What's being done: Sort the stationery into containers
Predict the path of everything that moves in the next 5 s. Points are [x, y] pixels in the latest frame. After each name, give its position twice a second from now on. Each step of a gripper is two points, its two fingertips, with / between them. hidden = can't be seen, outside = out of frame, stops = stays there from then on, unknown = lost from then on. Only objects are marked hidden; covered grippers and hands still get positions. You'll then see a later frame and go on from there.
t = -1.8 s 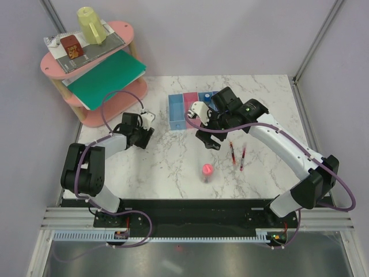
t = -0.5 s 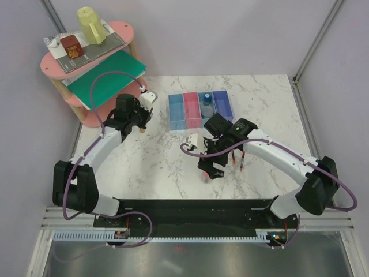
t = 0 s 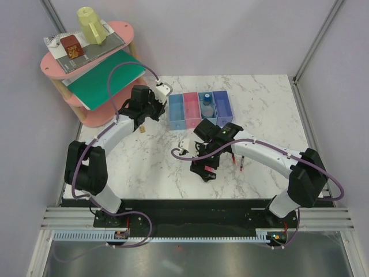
pink-capped tube: [207, 173] [207, 172] hidden hidden hidden hidden hidden hidden hidden hidden [189, 98]
robot's left gripper: [164, 111]/[164, 111] [167, 109]/[167, 109] [175, 108]/[175, 108] [172, 104]/[181, 112] [152, 100]/[162, 110] [141, 128]/[149, 137] [138, 120]/[147, 128] [139, 120]/[146, 129] [142, 125]/[147, 133] [144, 125]/[148, 133] [145, 127]/[146, 128]
robot's right gripper: [204, 180]/[206, 164] [206, 172]/[207, 164] [207, 132]/[211, 123] [202, 98]/[208, 90] [196, 100]/[202, 93] [192, 101]/[197, 94] [188, 105]/[193, 99] [189, 105]/[193, 99] [188, 102]/[192, 95] [189, 100]/[193, 93] [187, 95]/[194, 84]

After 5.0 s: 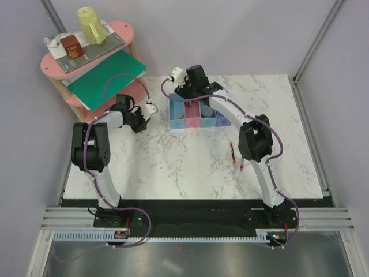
red and black pen: [232, 153] [232, 153] [232, 153] [232, 153] [232, 153] [232, 153] [232, 153] [232, 153] [232, 153] [232, 147] [232, 132]
red and grey pen: [243, 159] [243, 159] [243, 159] [243, 159] [243, 159] [243, 159] [243, 159] [243, 159] [243, 159] [246, 157] [254, 152]
robot's left gripper: [145, 127]/[146, 128] [142, 127]/[147, 136] [140, 128]/[146, 136] [141, 133]/[142, 135] [150, 127]/[152, 130] [179, 93]/[181, 95] [181, 106]/[183, 109] [180, 109]/[182, 111] [180, 110]/[184, 115] [173, 105]/[181, 116] [163, 109]/[172, 121]
robot's right gripper: [187, 95]/[194, 85] [187, 92]/[194, 81] [188, 93]/[195, 81] [189, 92]/[196, 80] [198, 86]/[207, 74] [225, 123]/[234, 113] [234, 142]/[243, 135] [231, 147]/[238, 141] [230, 151]/[236, 146] [231, 151]/[233, 149] [231, 145]/[231, 145]

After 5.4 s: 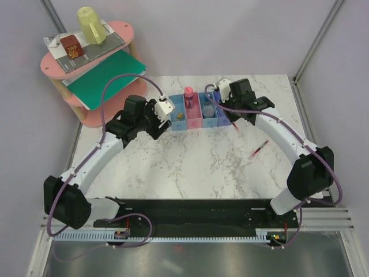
red and black pen: [232, 122] [227, 102] [224, 102] [223, 107] stops
red and grey pen: [260, 148] [260, 148] [260, 148] [260, 148] [260, 148] [260, 148] [260, 149] [259, 140] [247, 114] [229, 97] [224, 103]
robot's left gripper: [157, 117]/[166, 130] [152, 123]/[161, 138] [152, 125]/[160, 140] [151, 126]/[159, 141] [147, 121]/[155, 139] [147, 120]/[154, 140] [151, 117]/[156, 137] [151, 116]/[156, 137] [145, 129]/[154, 147] [153, 118]/[165, 132] [162, 104]/[174, 118]
robot's right gripper: [228, 115]/[228, 115] [225, 85]/[225, 85] [219, 89]/[219, 89] [222, 101]/[229, 98] [248, 115]/[260, 114] [252, 141]/[264, 143] [258, 148]/[266, 150] [259, 146]/[259, 146] [250, 105]/[250, 105] [227, 94]/[227, 94] [224, 99]/[224, 99]

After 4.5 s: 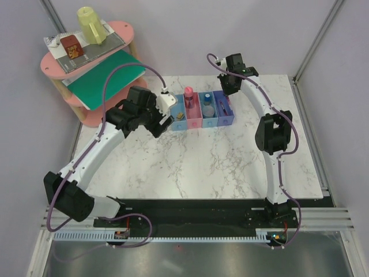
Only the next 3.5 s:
red and grey pen: [227, 97] [223, 104] [220, 111] [220, 113] stops
robot's left gripper: [155, 115]/[166, 130] [162, 104]/[174, 118] [166, 107]/[177, 119] [168, 107]/[179, 119] [168, 107]/[179, 120] [135, 99]/[154, 115] [122, 119]/[142, 136] [124, 121]/[143, 138]
robot's right gripper: [226, 94]/[226, 94] [224, 98]/[224, 98] [220, 113]/[220, 113] [220, 118]/[223, 117] [218, 111]/[232, 104] [233, 103]/[250, 91] [257, 120]/[278, 103] [255, 125]/[275, 108]

